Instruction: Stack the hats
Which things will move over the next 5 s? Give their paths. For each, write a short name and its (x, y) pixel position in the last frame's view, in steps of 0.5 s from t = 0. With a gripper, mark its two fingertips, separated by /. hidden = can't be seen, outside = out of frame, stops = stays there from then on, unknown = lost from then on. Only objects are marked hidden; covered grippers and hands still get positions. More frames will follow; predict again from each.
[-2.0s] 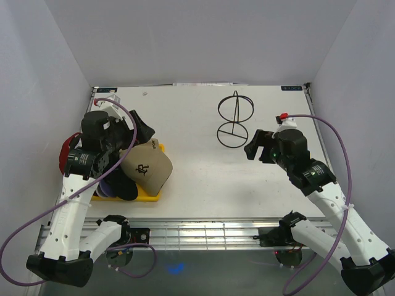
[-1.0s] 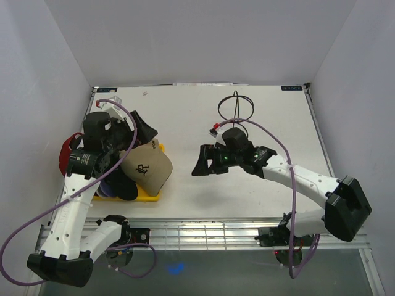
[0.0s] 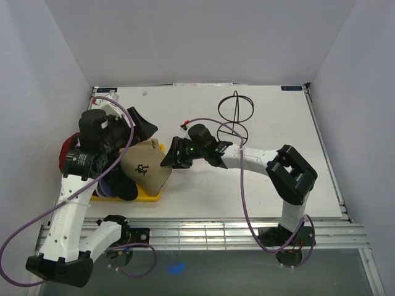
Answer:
tan baseball cap: (145, 166) (140, 165) (137, 155) (147, 133) (195, 101) (238, 74) (236, 92) (233, 105) (236, 112) (237, 115) (238, 118)
robot's left gripper: (139, 134)/(156, 127) (140, 134)/(156, 128) (134, 106)/(149, 96) (127, 91)/(140, 80) (126, 93)/(139, 83) (131, 95)/(144, 85) (135, 99)/(148, 89) (137, 101)/(150, 91) (138, 104)/(151, 94) (139, 107)/(152, 97) (140, 109)/(153, 99)
robot's right gripper: (160, 165)/(167, 167) (159, 164)/(159, 164) (156, 155)/(156, 155) (164, 130)/(164, 130) (210, 75)/(210, 75) (248, 87)/(248, 87) (249, 106)/(249, 106) (249, 117)/(249, 117) (252, 125)/(252, 125) (253, 133)/(253, 133) (252, 136)/(250, 138)

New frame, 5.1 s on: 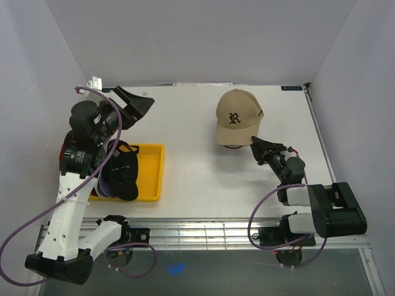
robot's left gripper: (140, 109)/(153, 99) (140, 111)/(153, 101) (139, 111)/(153, 102) (140, 113)/(153, 103) (142, 114)/(156, 104) (142, 115)/(156, 106) (142, 117)/(156, 107) (141, 117)/(156, 108) (141, 119)/(155, 110) (140, 120)/(155, 111) (140, 122)/(154, 113)
robot's right gripper: (252, 136)/(250, 139) (253, 136)/(249, 142) (257, 134)/(255, 142) (264, 109)/(269, 118) (246, 102)/(255, 107) (243, 105)/(248, 107) (247, 107)/(249, 108) (253, 113)/(254, 114) (255, 116)/(257, 117) (254, 119)/(256, 121) (257, 118)/(261, 122)

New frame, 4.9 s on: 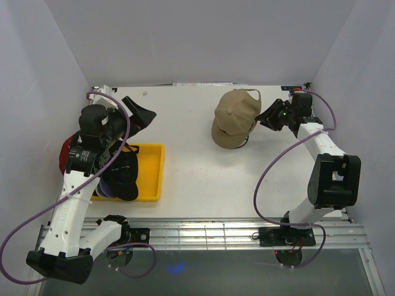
robot's right gripper: (256, 118)/(260, 122) (261, 104)/(267, 109) (261, 96)/(267, 101) (259, 96)/(266, 100) (257, 97)/(262, 100) (259, 93)/(261, 94) (260, 94)/(265, 96) (259, 92)/(264, 94) (254, 97)/(258, 99) (257, 95)/(258, 95) (256, 95)/(257, 96)

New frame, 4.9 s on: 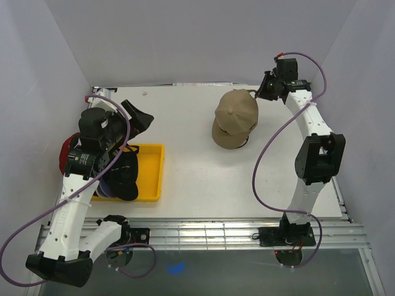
robot's left gripper: (136, 126)/(152, 117) (136, 125)/(152, 117) (136, 127)/(152, 119) (135, 128)/(152, 119) (135, 128)/(151, 120) (135, 129)/(151, 121) (134, 129)/(151, 121) (121, 137)/(137, 126) (109, 149)/(125, 135) (89, 138)/(104, 121) (96, 144)/(112, 129)
robot's right gripper: (256, 95)/(257, 95) (255, 95)/(255, 95) (253, 95)/(254, 95) (249, 90)/(250, 90) (246, 90)/(248, 91) (241, 84)/(254, 88) (245, 81)/(262, 87) (255, 82)/(272, 88) (172, 137)/(185, 133) (123, 176)/(136, 169) (111, 175)/(125, 168)

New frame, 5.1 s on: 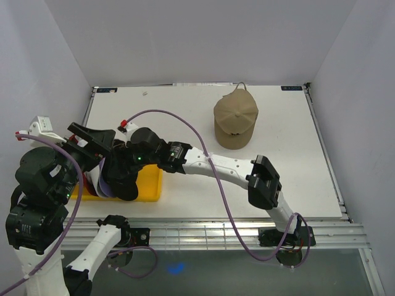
black baseball cap: (120, 170) (120, 171) (121, 168) (122, 164) (123, 162) (125, 156) (147, 123) (188, 85) (213, 74) (217, 65) (219, 62)
robot's left gripper: (96, 144)/(113, 130) (95, 144)/(112, 130) (95, 144)/(112, 131) (96, 144)/(113, 131) (98, 145)/(115, 131) (95, 140)/(112, 126) (96, 130)/(111, 116) (115, 123)/(129, 110) (151, 110)/(163, 98) (195, 103)/(206, 94) (210, 91)/(219, 83)
robot's right gripper: (108, 175)/(122, 168) (106, 179)/(117, 173) (113, 177)/(115, 176) (122, 169)/(122, 169) (125, 163)/(125, 163) (130, 156)/(130, 156) (153, 134)/(153, 134) (212, 84)/(212, 84) (239, 82)/(239, 82) (246, 78)/(246, 78) (249, 76)/(249, 76)

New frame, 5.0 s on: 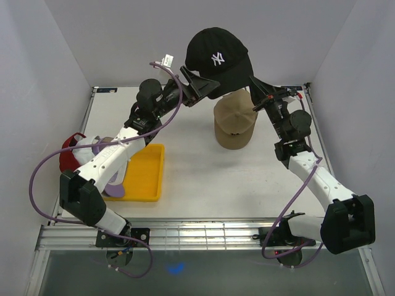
black baseball cap: (219, 62) (226, 55) (232, 54) (230, 54) (229, 59) (225, 61) (232, 63) (239, 69) (241, 81) (239, 91) (238, 101)
robot's left gripper: (210, 91)/(219, 83) (215, 84)/(218, 80) (216, 80)/(217, 77) (215, 78)/(216, 75) (218, 82)/(218, 79) (221, 83)/(221, 82) (223, 88)/(223, 87) (224, 92)/(225, 90) (221, 99)/(222, 97) (219, 106)/(219, 105) (218, 117)/(218, 115)
robot's right gripper: (249, 76)/(249, 76) (255, 78)/(255, 78) (256, 85)/(256, 85) (252, 81)/(251, 83) (252, 85)/(249, 89) (250, 81)/(247, 86) (248, 80)/(248, 80) (251, 87)/(251, 87) (245, 100)/(245, 100) (241, 110)/(241, 110) (240, 121)/(240, 121)

